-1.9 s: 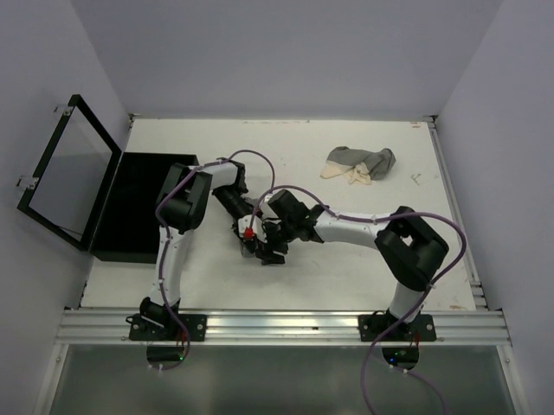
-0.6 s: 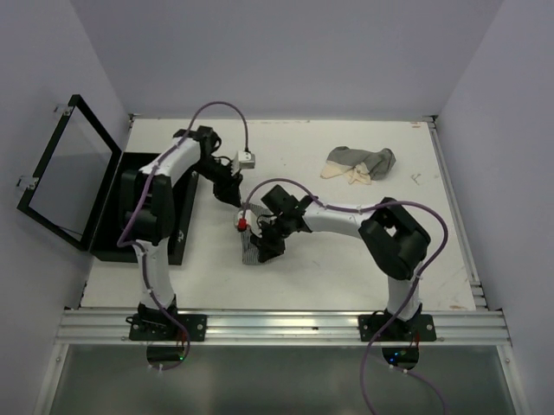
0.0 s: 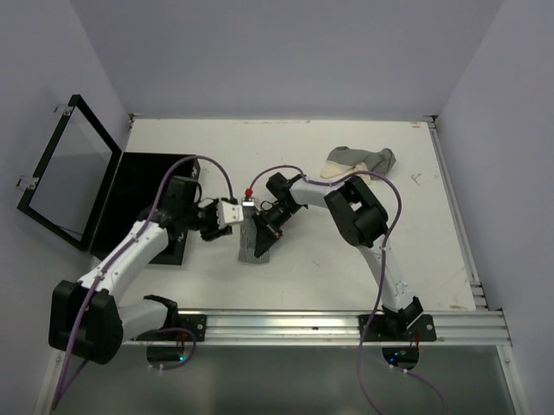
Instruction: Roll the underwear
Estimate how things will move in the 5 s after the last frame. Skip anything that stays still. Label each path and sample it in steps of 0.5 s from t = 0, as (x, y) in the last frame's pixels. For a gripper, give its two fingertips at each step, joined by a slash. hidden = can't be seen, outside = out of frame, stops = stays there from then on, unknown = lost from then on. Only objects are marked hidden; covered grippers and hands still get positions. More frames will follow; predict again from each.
striped grey underwear: (254, 234) (254, 233) (258, 229) (265, 229) (268, 232) (266, 232) (262, 231) (254, 235) (251, 239) (251, 238) hidden
robot's left gripper: (231, 220)/(232, 232) (252, 247)/(250, 261) (254, 258)/(254, 258) (266, 254)/(266, 254) (268, 247)/(268, 248) (268, 246)/(268, 246) (266, 246)/(266, 247) (235, 183)/(237, 189) (225, 221)/(227, 233) (248, 247)/(246, 262) (252, 253)/(252, 254)
robot's right gripper: (257, 256)/(257, 256) (257, 256)/(257, 256) (259, 255)/(260, 255) (283, 205)/(290, 202) (304, 219)/(308, 209) (274, 258)/(273, 239) (270, 248)/(270, 246) (260, 254)/(260, 250) stops

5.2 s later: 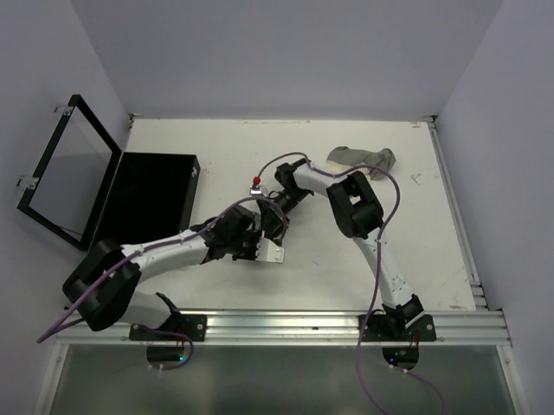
striped grey underwear: hidden hidden (261, 233) (259, 233) (252, 233) (246, 233) (245, 234) hidden (256, 239) (255, 235) (255, 234)
robot's left gripper: (256, 251)/(256, 252) (261, 244)/(261, 245) (261, 238)/(261, 239) (261, 237)/(261, 238) (253, 231)/(253, 234) (212, 189)/(216, 202) (241, 234)/(240, 250) (249, 245)/(248, 249) (257, 241)/(256, 243) (258, 235)/(258, 236) (258, 234)/(258, 235)
robot's right gripper: (261, 240)/(266, 242) (298, 203)/(303, 198) (275, 246)/(278, 225) (267, 252)/(266, 231) (259, 245)/(259, 241) (253, 245)/(253, 242) (254, 250)/(255, 250) (255, 249)/(256, 250) (277, 225)/(283, 223) (279, 232)/(283, 214) (268, 244)/(269, 223)

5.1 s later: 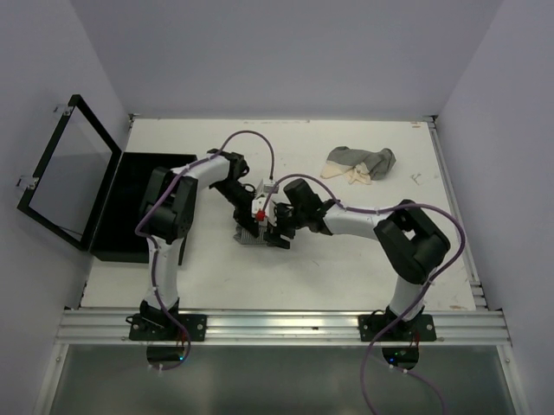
striped grey underwear: (255, 234) (249, 233) (240, 235) hidden hidden hidden (240, 242) hidden hidden hidden hidden
robot's left gripper: (258, 234)/(258, 235) (253, 228)/(253, 232) (213, 192)/(217, 210) (241, 235)/(237, 252) (248, 235)/(245, 248) (252, 236)/(248, 247) (242, 213)/(242, 224) (169, 161)/(175, 172) (126, 170)/(131, 181) (111, 189)/(116, 199) (119, 204)/(123, 214)
robot's right gripper: (267, 245)/(268, 224) (262, 236)/(262, 233) (254, 242)/(254, 238) (254, 245)/(254, 242) (256, 248)/(256, 246) (269, 235)/(271, 232) (304, 198)/(312, 192) (306, 206)/(315, 200) (328, 197)/(340, 194) (330, 198)/(343, 196) (330, 200)/(343, 198)

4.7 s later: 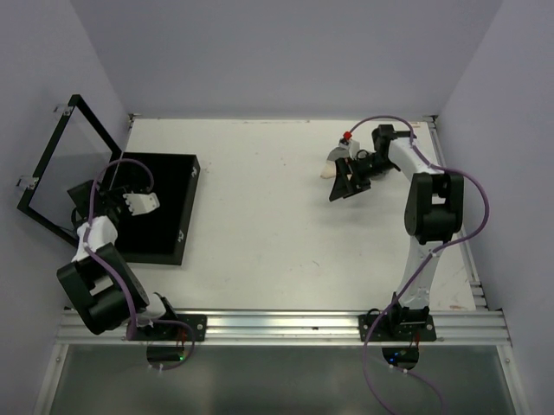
robot's left gripper: (112, 195)/(117, 206) (120, 204)/(124, 214) (121, 207)/(126, 217) (123, 211)/(128, 219) (126, 216)/(131, 223) (125, 217)/(131, 224) (123, 215)/(129, 223) (121, 212)/(129, 222) (119, 210)/(128, 222) (121, 208)/(129, 219) (124, 211)/(127, 216)

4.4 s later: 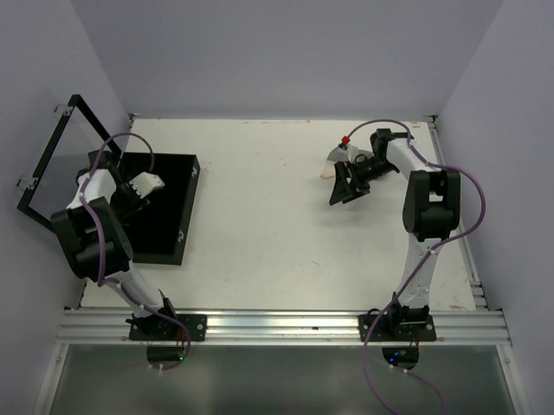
grey underwear with cream waistband: (358, 164) (358, 164) (358, 164) (358, 164) (358, 164) (358, 164) (358, 164) (341, 176) (306, 192) (291, 189) (296, 187)
robot's left gripper: (120, 208)/(129, 221) (123, 210)/(127, 215) (125, 214)/(128, 219) (122, 212)/(129, 221) (125, 173)/(136, 190) (228, 147)/(241, 176) (236, 131)/(259, 151) (208, 138)/(233, 153) (216, 184)/(234, 199) (243, 206)/(259, 220) (256, 194)/(263, 205)
robot's right gripper: (330, 203)/(343, 202) (330, 204)/(343, 202) (330, 205)/(343, 203) (330, 204)/(342, 203) (331, 197)/(343, 194) (341, 187)/(357, 176) (323, 178)/(337, 165) (321, 180)/(321, 180) (278, 159)/(278, 159) (315, 156)/(315, 156) (313, 155)/(313, 155)

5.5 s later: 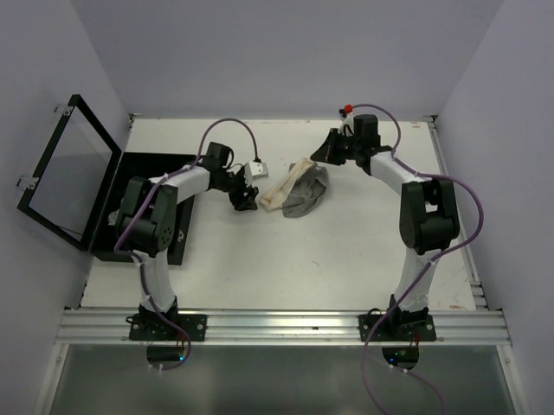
grey underwear with cream waistband: (296, 188) (296, 188) (297, 188) (289, 184) (286, 195) (286, 210) (286, 225) (283, 212) stops
robot's left gripper: (254, 193)/(258, 208) (259, 194)/(261, 208) (264, 202)/(264, 204) (254, 184)/(254, 184) (240, 149)/(240, 149) (225, 178)/(225, 178) (242, 182)/(242, 182) (242, 158)/(248, 163) (237, 171)/(244, 177) (239, 200)/(244, 203) (249, 161)/(254, 166)
robot's right gripper: (312, 158)/(312, 158) (312, 157)/(312, 157) (312, 157)/(312, 157) (320, 154)/(320, 154) (327, 128)/(327, 128) (335, 169)/(335, 169) (327, 185)/(327, 185) (326, 160)/(335, 163) (322, 180)/(322, 181) (325, 208)/(325, 208) (322, 180)/(322, 180)

